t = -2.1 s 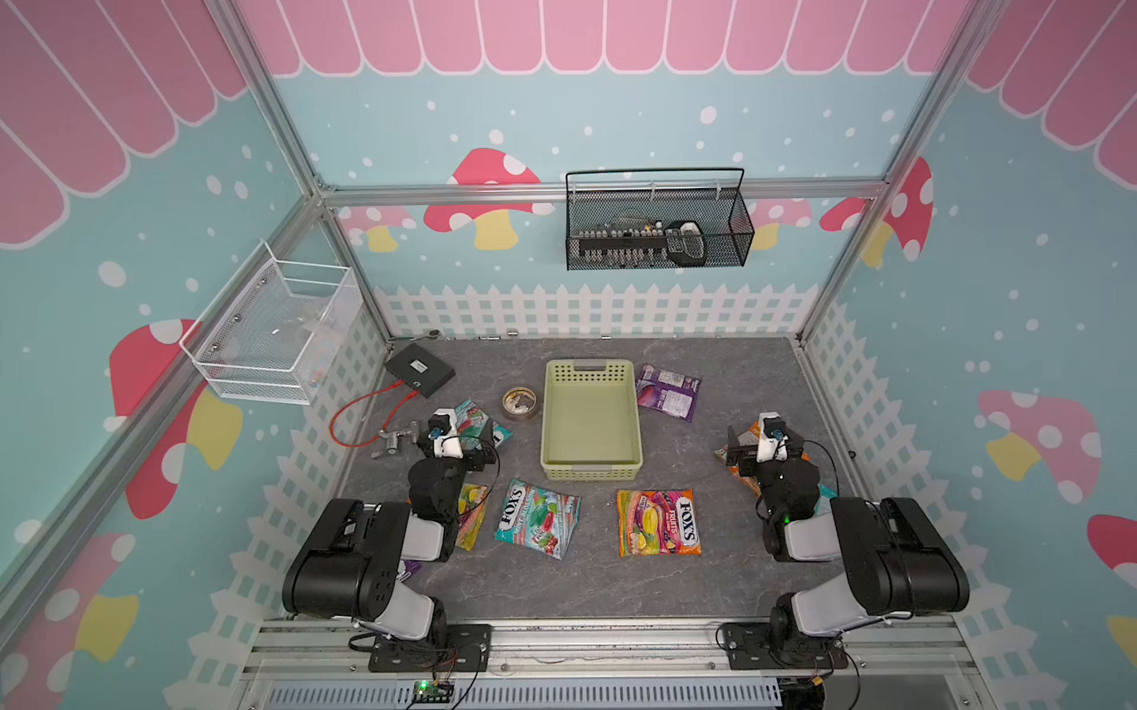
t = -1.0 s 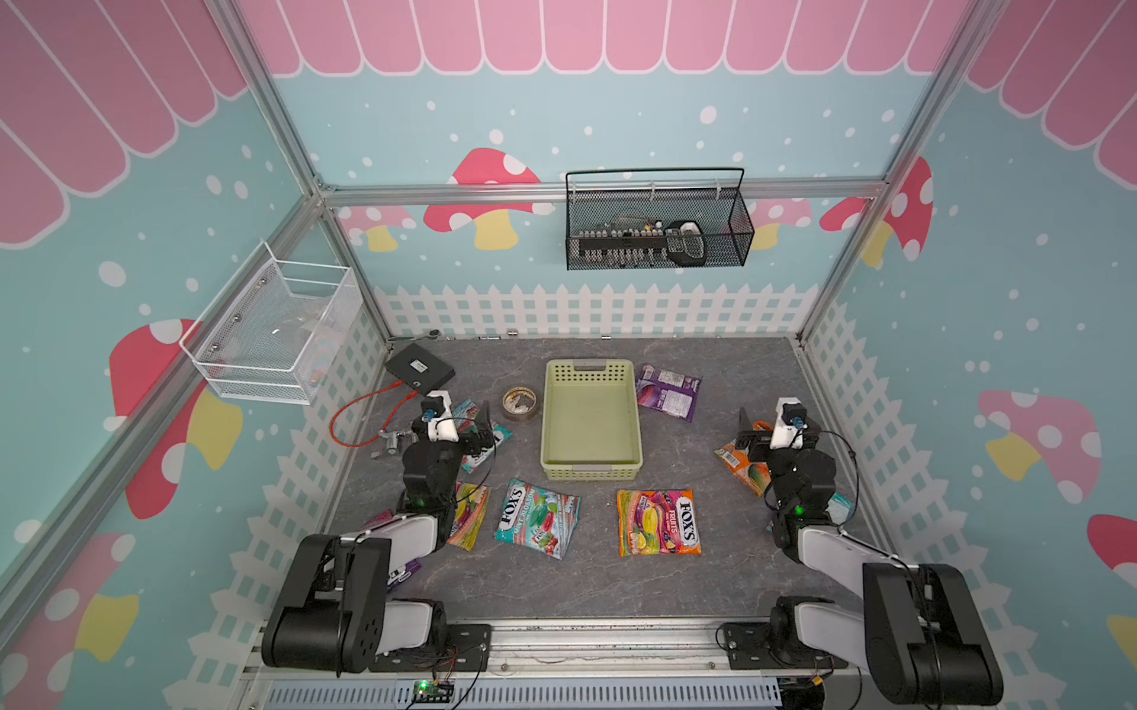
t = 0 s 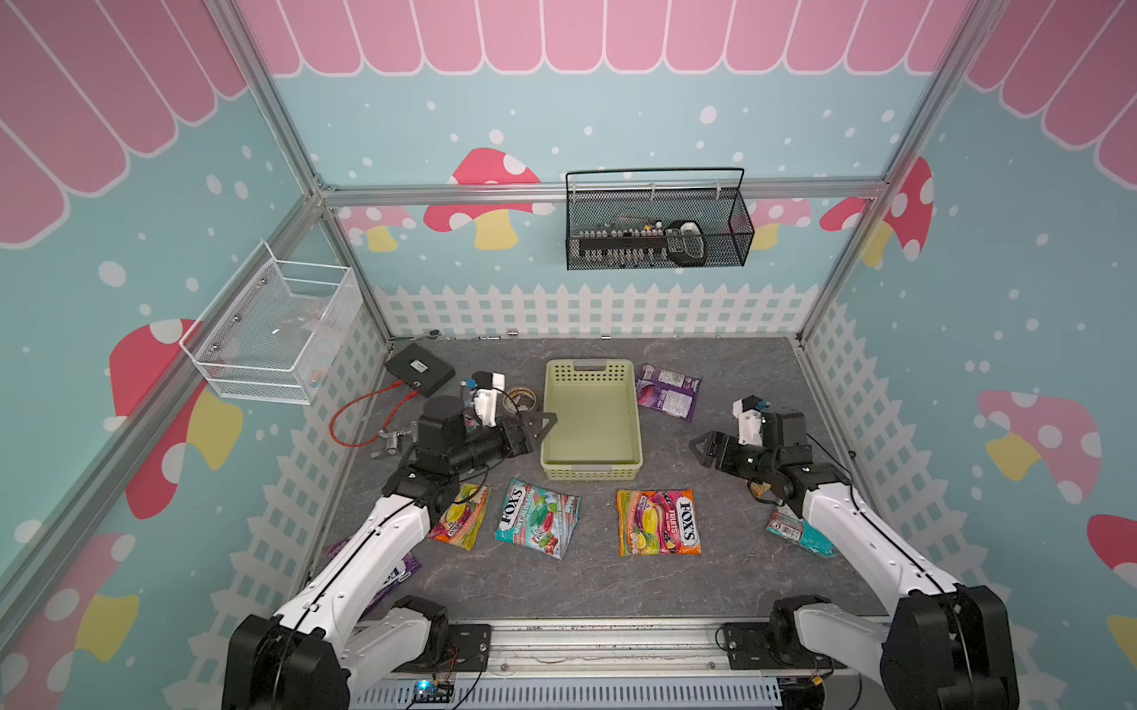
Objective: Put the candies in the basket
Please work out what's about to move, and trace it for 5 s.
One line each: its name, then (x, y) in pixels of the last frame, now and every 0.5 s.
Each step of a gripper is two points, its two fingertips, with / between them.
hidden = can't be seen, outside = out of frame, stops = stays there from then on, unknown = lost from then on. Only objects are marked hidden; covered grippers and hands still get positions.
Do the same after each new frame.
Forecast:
orange Fox's candy bag: (659, 522) (659, 522) (659, 522) (660, 513) (665, 468) (670, 423) (652, 405) (621, 405) (589, 405) stops
robot's left gripper: (533, 424)/(556, 419) (596, 499)/(619, 501) (603, 511)/(626, 513) (604, 507)/(626, 509) (601, 490)/(628, 492) (555, 433)/(590, 426) (524, 417)/(550, 406) (531, 418)/(552, 410) (538, 422)/(556, 416) (532, 427)/(553, 420) (512, 473)/(534, 461)
robot's right gripper: (690, 445)/(720, 455) (683, 491)/(698, 494) (685, 512)/(699, 515) (684, 515)/(689, 516) (692, 494)/(693, 494) (697, 416)/(698, 417) (650, 385)/(651, 386) (600, 373)/(601, 373) (597, 382)/(603, 384) (593, 373)/(610, 375) (592, 420)/(613, 422)

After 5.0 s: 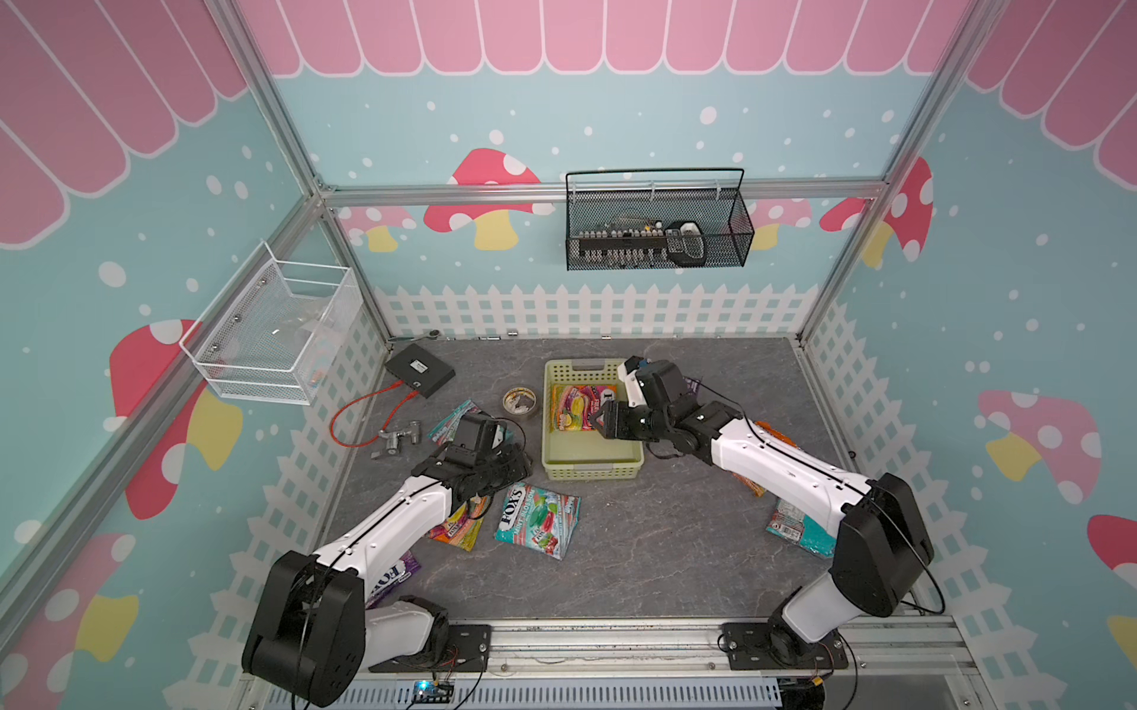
teal Fox's candy bag: (538, 518) (538, 518) (538, 518) (537, 518) (537, 518) (538, 518) (547, 519) (545, 525) (545, 525) (548, 521) (567, 502)
robot's left gripper: (512, 473)/(534, 461) (505, 499)/(515, 493) (506, 505)/(514, 500) (507, 506)/(515, 501) (507, 506)/(515, 501) (507, 508)/(515, 502) (513, 512)/(524, 504) (516, 517)/(525, 511) (516, 518)/(525, 512) (514, 520)/(524, 512) (502, 466)/(530, 448)
robot's right gripper: (592, 420)/(613, 422) (581, 500)/(600, 501) (574, 524)/(589, 527) (562, 526)/(575, 531) (564, 527)/(571, 529) (564, 522)/(565, 523) (573, 525)/(573, 525) (568, 530)/(576, 531) (569, 527)/(577, 529) (573, 523)/(573, 524) (582, 508)/(583, 508)

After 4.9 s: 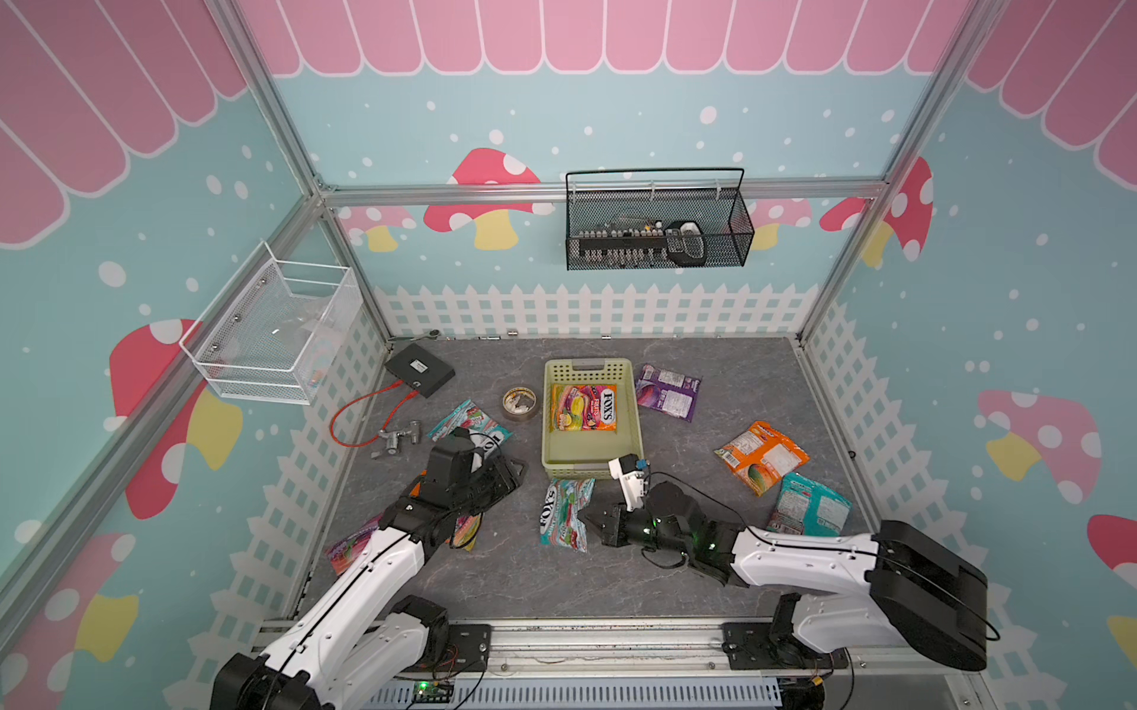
teal Fox's candy bag: (567, 513) (567, 460) (592, 403) (579, 400) stops
robot's left gripper: (507, 481)/(527, 465) (487, 436)/(524, 420) (488, 430)/(528, 418) (489, 437)/(528, 425) (476, 452)/(514, 434) (442, 452)/(453, 439) (448, 462)/(457, 447) (458, 447)/(459, 445) (466, 446)/(466, 444) stops
robot's right gripper: (579, 514)/(580, 514) (582, 459)/(583, 459) (598, 400)/(599, 400) (580, 394)/(581, 394) (594, 388)/(607, 388) (590, 388)/(623, 385) (561, 430)/(595, 421) (553, 434)/(588, 425) (528, 427)/(560, 437) (488, 441)/(511, 450) (490, 438)/(512, 450)

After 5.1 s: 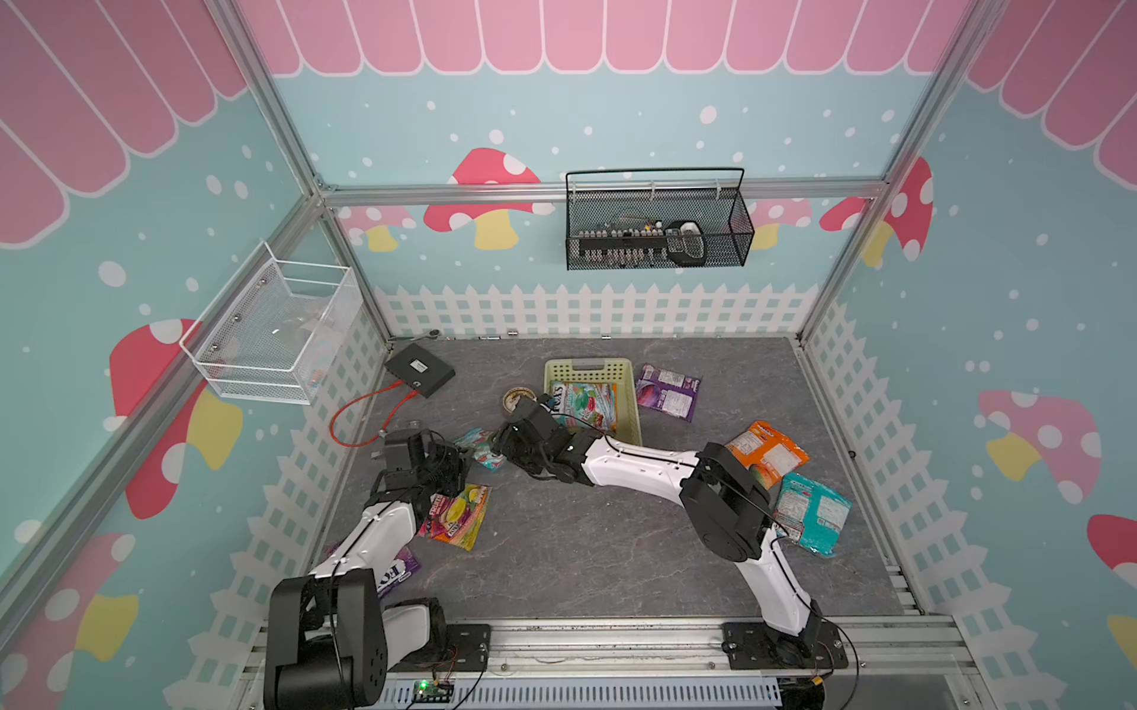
teal Fox's candy bag: (483, 449) (480, 446) (480, 433) (511, 393) (579, 398) stops
orange Fox's candy bag: (446, 509) (446, 509) (446, 509) (446, 509) (446, 509) (446, 509) (446, 509) (455, 517) (462, 524) stops
robot's left gripper: (473, 453)/(473, 451) (473, 453)/(473, 451) (467, 455)/(468, 435) (452, 422)/(468, 396) (429, 464)/(451, 441) (420, 485)/(446, 464) (420, 488)/(447, 470) (435, 489)/(456, 468) (441, 496)/(460, 471) stops
robot's right gripper: (490, 438)/(512, 451) (496, 449)/(510, 461) (492, 426)/(493, 427) (531, 360)/(532, 360) (594, 380)/(594, 380) (608, 386)/(609, 386) (602, 382)/(623, 384) (573, 448)/(596, 451) (532, 516)/(553, 522) (490, 534)/(510, 542) (484, 526)/(494, 529)

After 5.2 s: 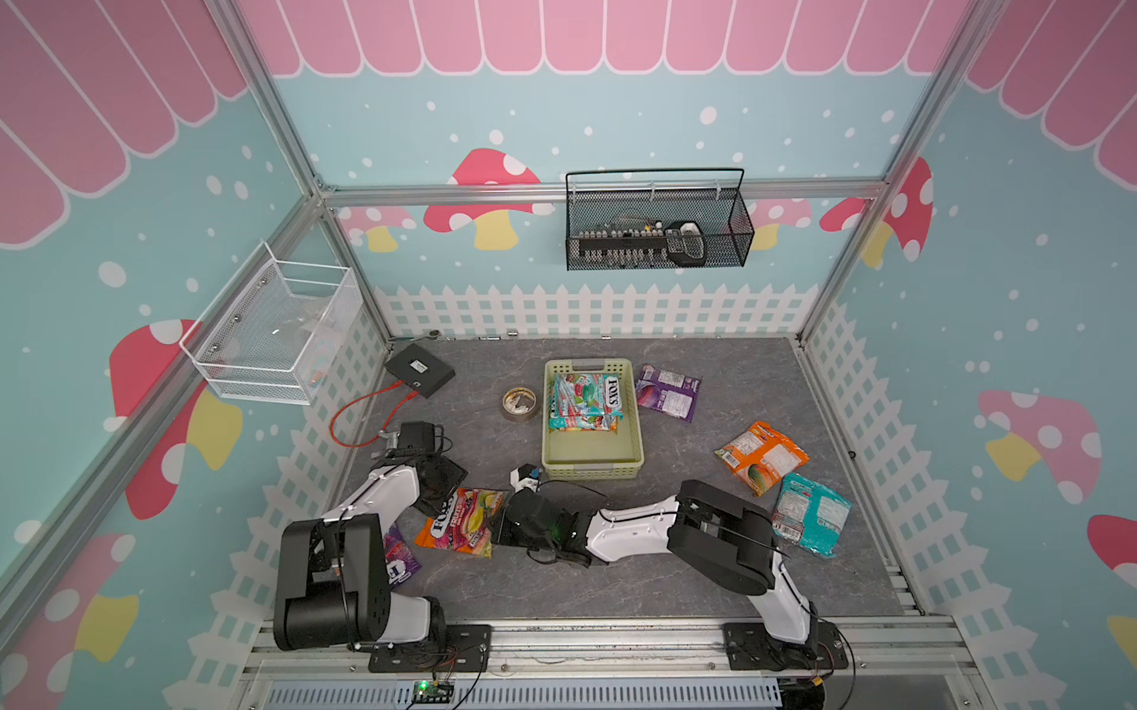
orange Fox's candy bag: (462, 520) (487, 465) (570, 383) (573, 389) (581, 389) stops
purple Fox's candy bag: (373, 557) (373, 557) (373, 557) (373, 557) (373, 557) (389, 552) (453, 528) (496, 512) stops
robot's left gripper: (442, 504)/(460, 478) (414, 466)/(436, 434) (404, 495)/(427, 462) (387, 527)/(407, 492) (359, 556)/(375, 519) (371, 552)/(389, 519) (453, 514)/(478, 488) (460, 501)/(469, 483) (480, 548)/(490, 524) (478, 546)/(487, 525) (479, 526)/(480, 524)
robot's right gripper: (489, 520)/(490, 520) (501, 455)/(502, 455) (581, 375)/(582, 375) (584, 379)/(585, 379) (596, 374)/(612, 375) (604, 360)/(626, 361) (576, 395)/(598, 392) (523, 433)/(539, 426) (509, 461)/(526, 451) (518, 470)/(535, 459) (523, 466)/(542, 455)

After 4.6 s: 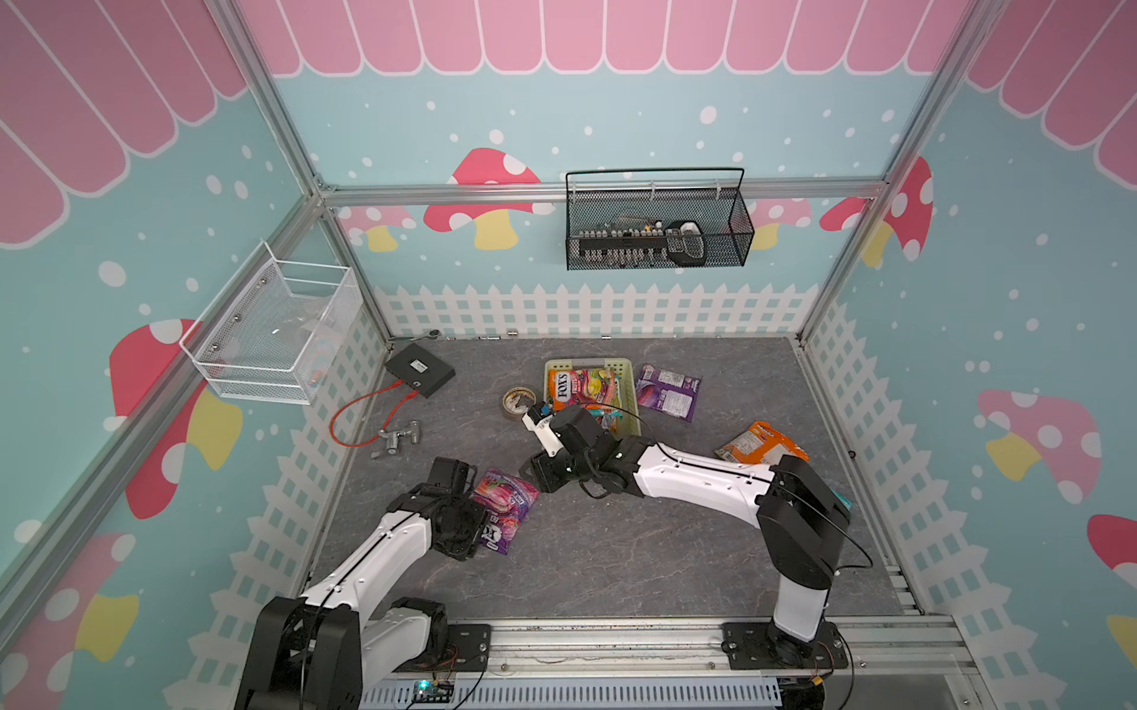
purple Fox's candy bag: (497, 511) (498, 494) (514, 435) (613, 421) (603, 439) stops
purple candy bag with white labels: (668, 392) (668, 392) (668, 392) (668, 392) (668, 392) (668, 392) (668, 392) (668, 392) (668, 392) (667, 391) (692, 373)
robot's left gripper: (478, 543)/(487, 524) (473, 521)/(474, 519) (497, 425)/(499, 424) (601, 416)/(603, 416) (582, 435)/(584, 435) (574, 442)/(583, 440) (557, 426)/(574, 423) (525, 390)/(567, 391) (523, 414)/(563, 422) (535, 423)/(571, 436) (520, 422)/(559, 430)
robot's right gripper: (521, 472)/(538, 461) (525, 460)/(546, 448) (592, 416)/(620, 409) (659, 413)/(697, 414) (655, 414)/(692, 416) (652, 416)/(689, 418) (652, 421)/(687, 424) (678, 405)/(699, 409) (686, 392)/(703, 399) (685, 391)/(692, 394) (700, 369)/(701, 369)

